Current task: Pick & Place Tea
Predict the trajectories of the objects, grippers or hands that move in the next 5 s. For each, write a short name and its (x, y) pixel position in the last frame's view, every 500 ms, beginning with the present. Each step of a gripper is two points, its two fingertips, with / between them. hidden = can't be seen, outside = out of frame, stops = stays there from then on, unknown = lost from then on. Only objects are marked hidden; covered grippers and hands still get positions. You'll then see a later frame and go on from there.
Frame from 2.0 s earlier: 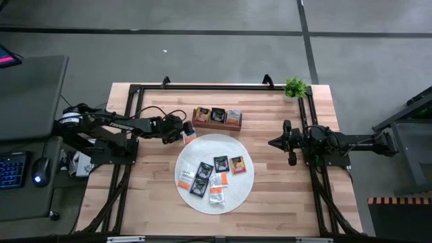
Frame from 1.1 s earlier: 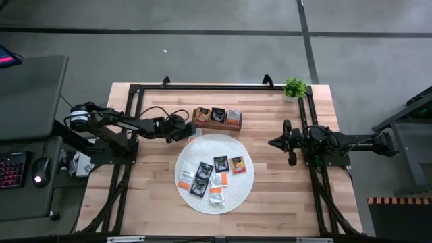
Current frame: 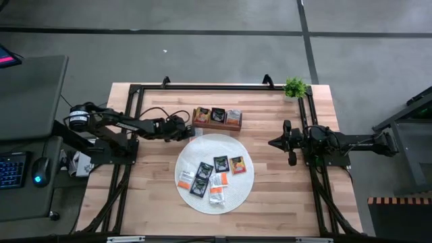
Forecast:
silver and orange tea packet: (195, 134) (182, 128) (174, 122) (185, 121) (202, 122) (223, 119) (227, 118) (232, 117) stops
robot's left gripper: (191, 134)/(191, 134) (178, 129)/(178, 129) (173, 122)/(173, 122) (183, 121)/(183, 121) (197, 121)/(197, 121) (219, 118)/(219, 118) (235, 115)/(235, 115) (232, 114)/(232, 114) stops

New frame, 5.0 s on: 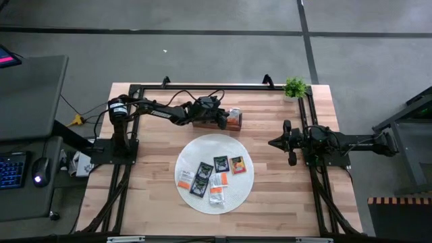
robot's left gripper: (229, 114)/(229, 114) (227, 114)/(228, 114) (226, 112)/(230, 116) (225, 110)/(229, 117) (206, 135)/(208, 142) (181, 152)/(186, 157) (174, 165)/(179, 168) (179, 166)/(184, 170) (180, 169)/(186, 173) (180, 169)/(186, 173) (184, 170)/(189, 175)

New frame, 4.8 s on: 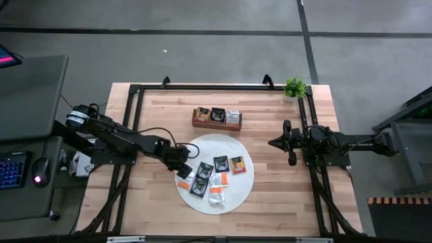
silver and orange tea packet: (186, 180) (186, 180) (187, 182) (189, 183) (190, 183) (190, 179) (191, 173) (193, 167) (196, 160) (213, 145) (226, 129)
robot's left gripper: (182, 170)/(188, 174) (182, 171)/(188, 176) (182, 173)/(187, 178) (182, 173)/(187, 177) (184, 175)/(184, 175) (183, 171)/(183, 171) (186, 166)/(186, 166) (188, 162)/(188, 162) (194, 155)/(194, 155) (210, 138)/(210, 138) (222, 124)/(222, 124)

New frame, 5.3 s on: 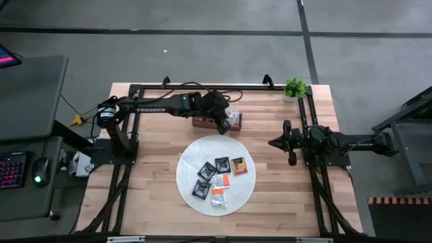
silver and orange tea packet: (229, 121) (228, 135) (227, 143) (227, 143) (227, 143) (227, 142) (226, 140) (226, 138) (225, 137) (223, 136) (221, 135)
round white placemat: (216, 175) (216, 175) (216, 175) (216, 175) (216, 175) (216, 175) (215, 173) (216, 173) (215, 171) (213, 168) (212, 166)
black tea packet: (207, 171) (207, 171) (207, 171) (207, 171) (207, 171) (207, 171) (207, 171) (207, 170) (207, 168) (205, 166) (203, 164)
robot's left gripper: (227, 115)/(227, 115) (231, 113)/(231, 113) (219, 144)/(219, 144) (221, 145)/(219, 155) (227, 144)/(225, 155) (228, 143)/(226, 154) (228, 136)/(227, 146) (228, 135)/(227, 145) (226, 130)/(225, 139) (225, 128)/(225, 136) (224, 133)/(224, 134)

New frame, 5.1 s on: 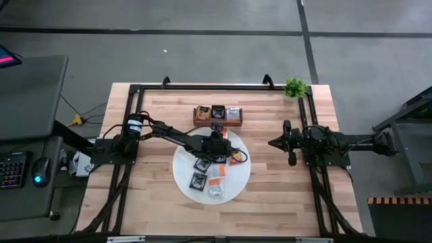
silver and orange tea packet: (221, 134) (220, 131) hidden hidden hidden hidden hidden hidden hidden (232, 115) (232, 115)
robot's left gripper: (222, 133)/(222, 133) (222, 128)/(222, 128) (221, 130)/(221, 130) (219, 139)/(219, 139) (222, 132)/(222, 132) (232, 118)/(232, 118) (235, 114)/(235, 114) (233, 112)/(233, 112) (232, 117)/(232, 117) (229, 114)/(230, 117) (227, 105)/(227, 112)

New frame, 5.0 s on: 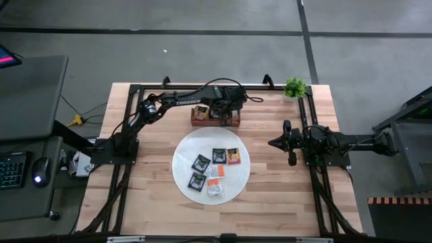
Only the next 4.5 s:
robot's left gripper: (227, 105)/(227, 112) (230, 97)/(231, 105) (225, 108)/(226, 116) (214, 118)/(215, 125) (192, 137)/(194, 144) (182, 153)/(185, 158) (186, 168)/(190, 171) (191, 174)/(197, 177) (189, 176)/(196, 179) (192, 178)/(199, 181)

